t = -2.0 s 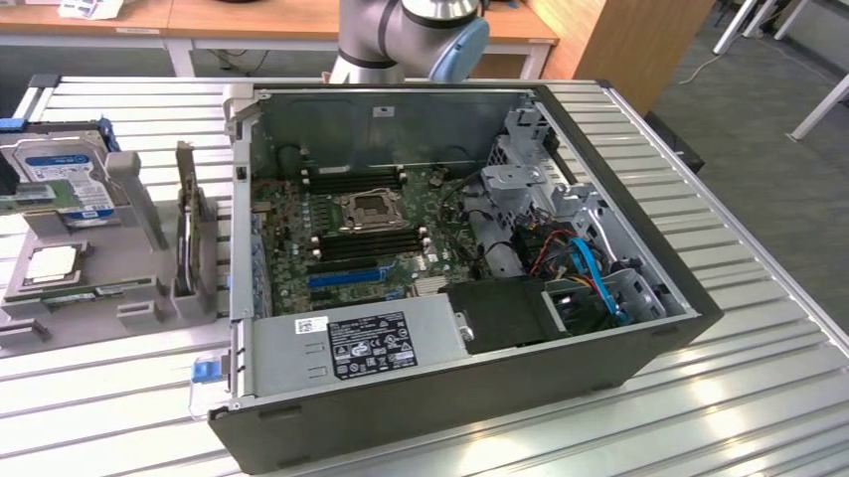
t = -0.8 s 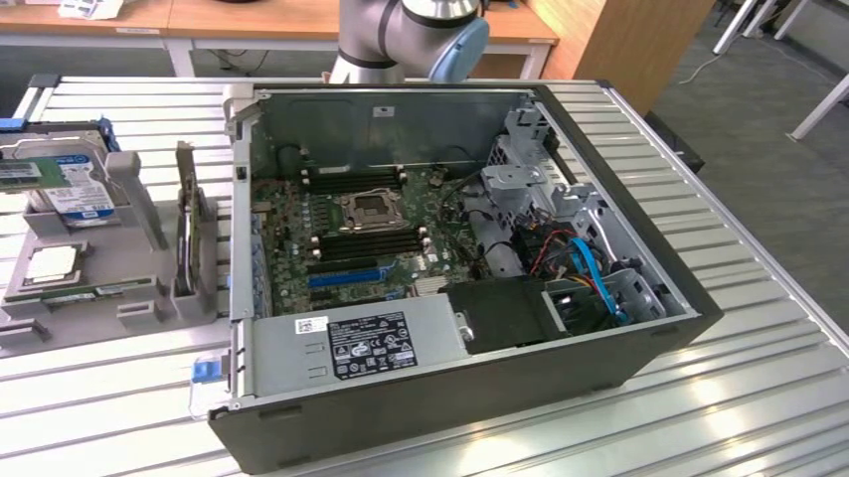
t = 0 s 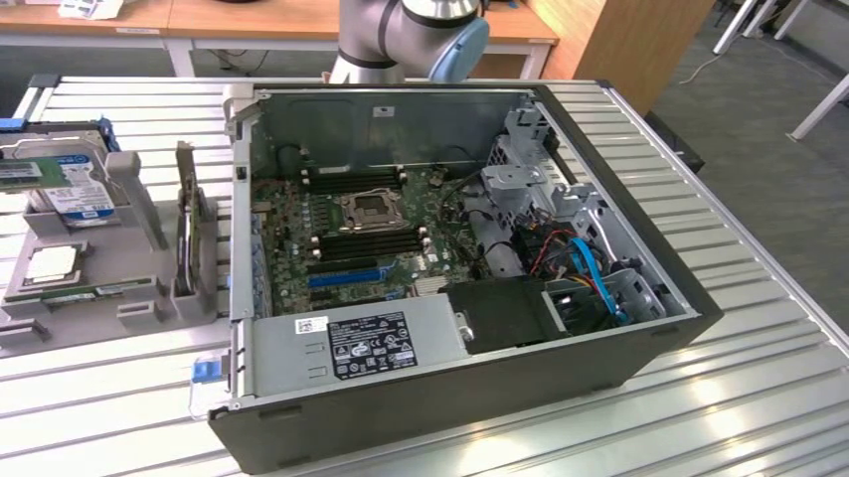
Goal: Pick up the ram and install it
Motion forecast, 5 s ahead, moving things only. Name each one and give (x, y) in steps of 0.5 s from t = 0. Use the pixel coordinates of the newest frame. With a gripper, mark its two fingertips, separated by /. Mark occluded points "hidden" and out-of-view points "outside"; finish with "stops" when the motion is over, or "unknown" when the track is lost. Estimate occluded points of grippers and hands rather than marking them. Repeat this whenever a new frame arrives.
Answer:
green RAM stick: (0, 176) (4, 176) (8, 175) (14, 175) (23, 174) (33, 174) (42, 174) (52, 173) (62, 173) (72, 172) (81, 172)
black robot gripper: outside outside outside (23, 169)/(26, 164) (38, 169)/(40, 164) (53, 169)/(55, 163) (68, 168)/(69, 163) (81, 167)/(83, 162) (95, 167)/(96, 161) (109, 166)/(110, 160) (118, 165)/(120, 160)

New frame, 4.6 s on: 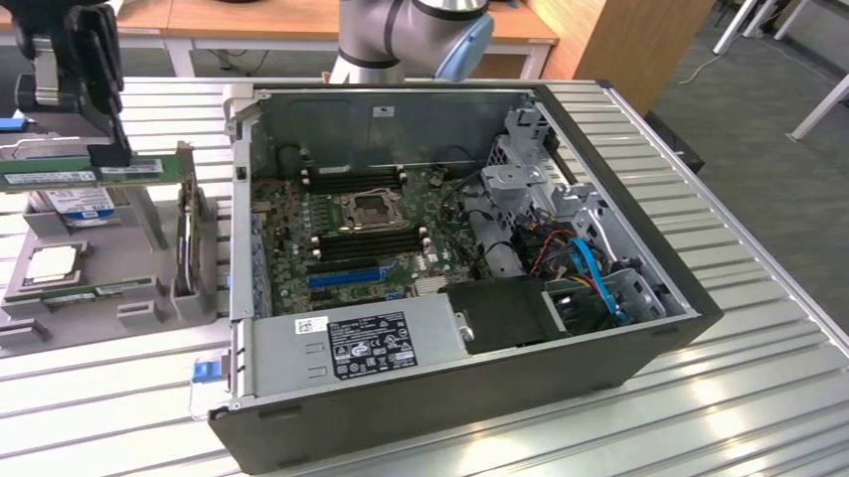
green RAM stick: (74, 172) (82, 172) (91, 172) (99, 172) (107, 172) (116, 171) (126, 170) (133, 170) (135, 170) (148, 169) (165, 168)
black robot gripper: (111, 166)/(113, 160) (120, 165)/(121, 160) (128, 165)/(130, 160) (137, 165)/(138, 159) (146, 164)/(147, 159) (156, 164)/(157, 159) (168, 164)/(169, 158) (176, 163)/(177, 158) (177, 163)/(179, 158) (190, 162)/(191, 157) (205, 161)/(206, 156)

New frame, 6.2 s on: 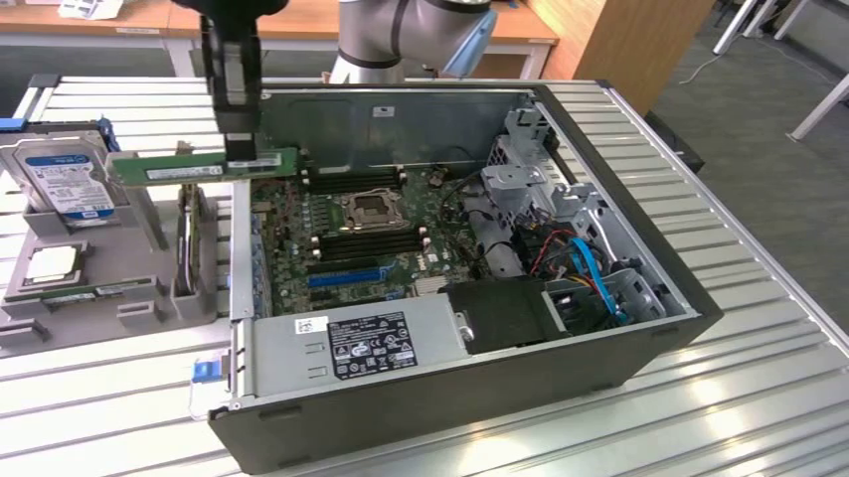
green RAM stick: (204, 167) (219, 166) (233, 166) (240, 165) (247, 165) (254, 165) (261, 164) (267, 164) (273, 163) (281, 163) (288, 162)
black robot gripper: (241, 159)/(241, 154) (255, 158)/(255, 153) (269, 158)/(269, 152) (276, 157)/(276, 152) (282, 157)/(282, 152) (288, 157)/(288, 151) (295, 156)/(295, 151) (301, 156)/(301, 151) (308, 156)/(308, 151) (315, 156)/(315, 151) (322, 156)/(322, 150)

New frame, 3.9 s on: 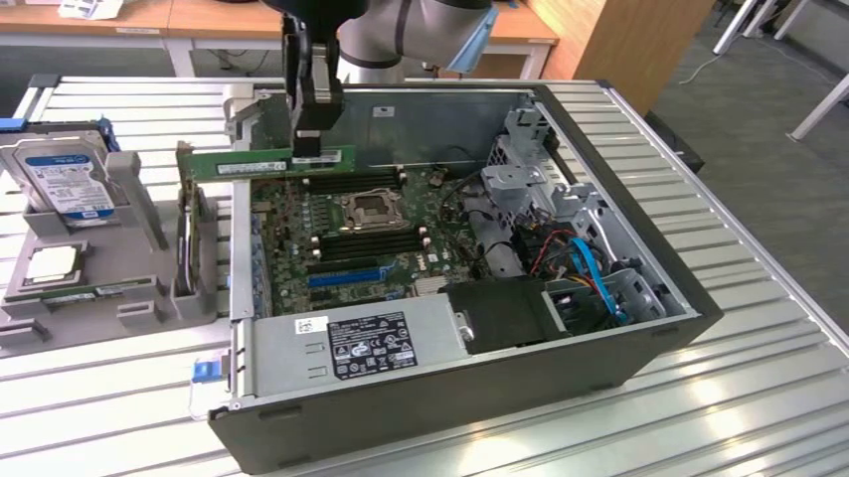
green RAM stick: (272, 163) (279, 163) (286, 162) (294, 162) (301, 162) (311, 161) (324, 160) (337, 160) (350, 159) (363, 158) (377, 158)
black robot gripper: (306, 156)/(306, 151) (314, 156)/(314, 151) (321, 156)/(321, 150) (328, 155)/(328, 150) (335, 155)/(335, 150) (346, 155)/(346, 149) (358, 154)/(358, 149) (371, 153)/(371, 148) (384, 153)/(384, 147) (397, 152)/(396, 147) (410, 151)/(409, 146)

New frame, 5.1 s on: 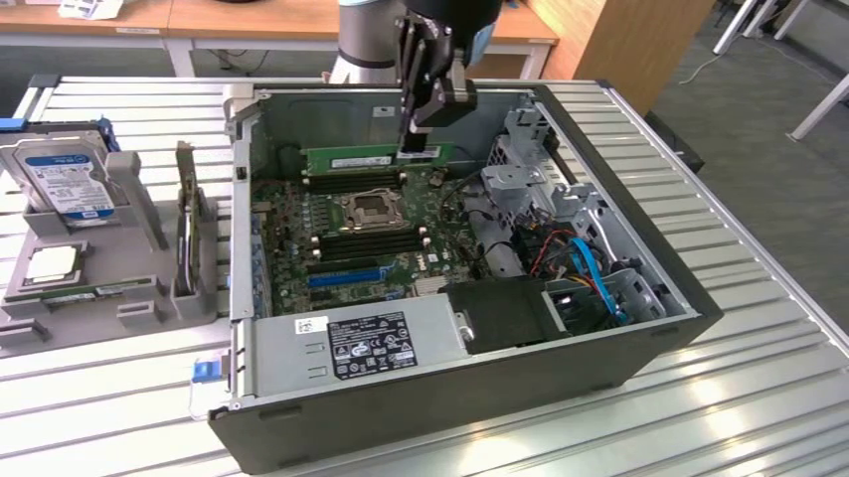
green RAM stick: (379, 158) (382, 157) (385, 157) (387, 155) (384, 146) (381, 138) (379, 132) (378, 126) (376, 120) stops
black robot gripper: (413, 151)/(411, 146) (415, 150)/(414, 145) (418, 149)/(417, 144) (420, 147)/(419, 142) (417, 139)/(415, 134) (413, 131)/(412, 126) (411, 125)/(409, 120) (408, 120)/(407, 115) (406, 115)/(405, 109) stops

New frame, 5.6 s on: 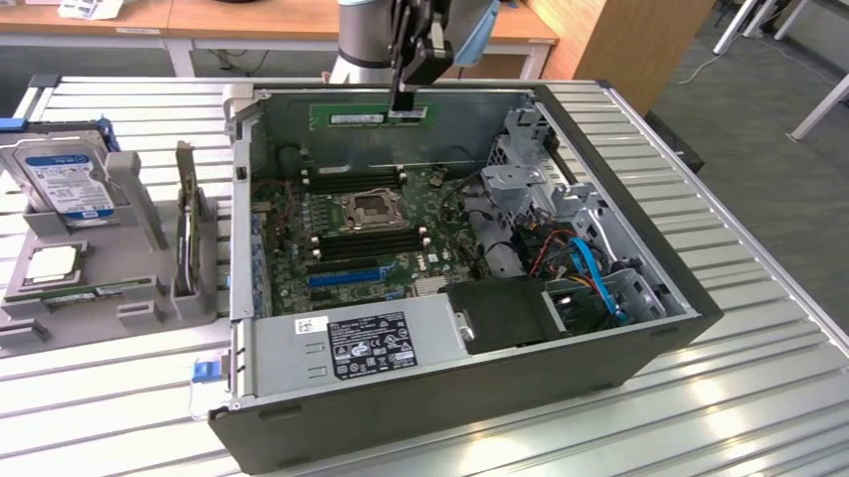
green RAM stick: (373, 117) (373, 123) (373, 130) (373, 135) (372, 141) (372, 146) (372, 151) (371, 154) stops
black robot gripper: (402, 110)/(401, 105) (401, 117)/(400, 111) (401, 123)/(399, 118) (400, 129)/(399, 123) (399, 134)/(398, 129) (399, 139)/(397, 134) (398, 145)/(397, 139) (398, 147)/(396, 142) stops

